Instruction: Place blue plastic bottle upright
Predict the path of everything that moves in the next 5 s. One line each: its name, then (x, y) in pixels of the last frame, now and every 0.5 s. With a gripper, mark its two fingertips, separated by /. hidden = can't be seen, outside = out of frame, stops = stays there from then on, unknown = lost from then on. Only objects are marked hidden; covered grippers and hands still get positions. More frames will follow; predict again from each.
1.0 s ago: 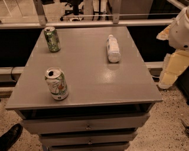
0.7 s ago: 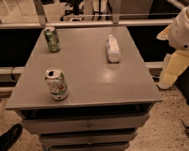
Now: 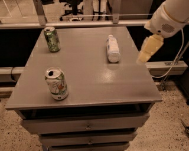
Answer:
clear plastic bottle with blue and white label: (113, 49) (113, 49) (113, 49) (113, 49) (113, 49) (114, 47) (115, 44) (115, 37) (118, 25) (120, 20) (118, 18)
robot gripper: (139, 62)/(145, 27) (123, 50)/(137, 24) (109, 41)/(128, 24) (106, 42)/(130, 31) (103, 44)/(133, 39) (104, 43)/(127, 39) (108, 40)/(121, 37) (108, 33)/(119, 30) (110, 20)/(117, 15) (112, 13)/(117, 8) (111, 12)/(114, 4)

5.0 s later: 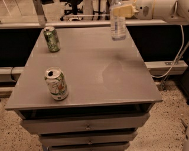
clear plastic bottle with blue and white label: (118, 18) (111, 22) (102, 27) (100, 35) (100, 42) (101, 41) (102, 41) (103, 41) (103, 41) (103, 42) (102, 44)
robot gripper: (111, 12)/(114, 4) (105, 19)/(109, 7) (97, 27)/(101, 11) (94, 38)/(99, 19) (95, 45)/(101, 26) (98, 42)/(103, 25) (99, 42)/(104, 25) (100, 42)/(105, 26) (100, 42)/(105, 26) (100, 45)/(105, 27) (107, 57)/(107, 29)

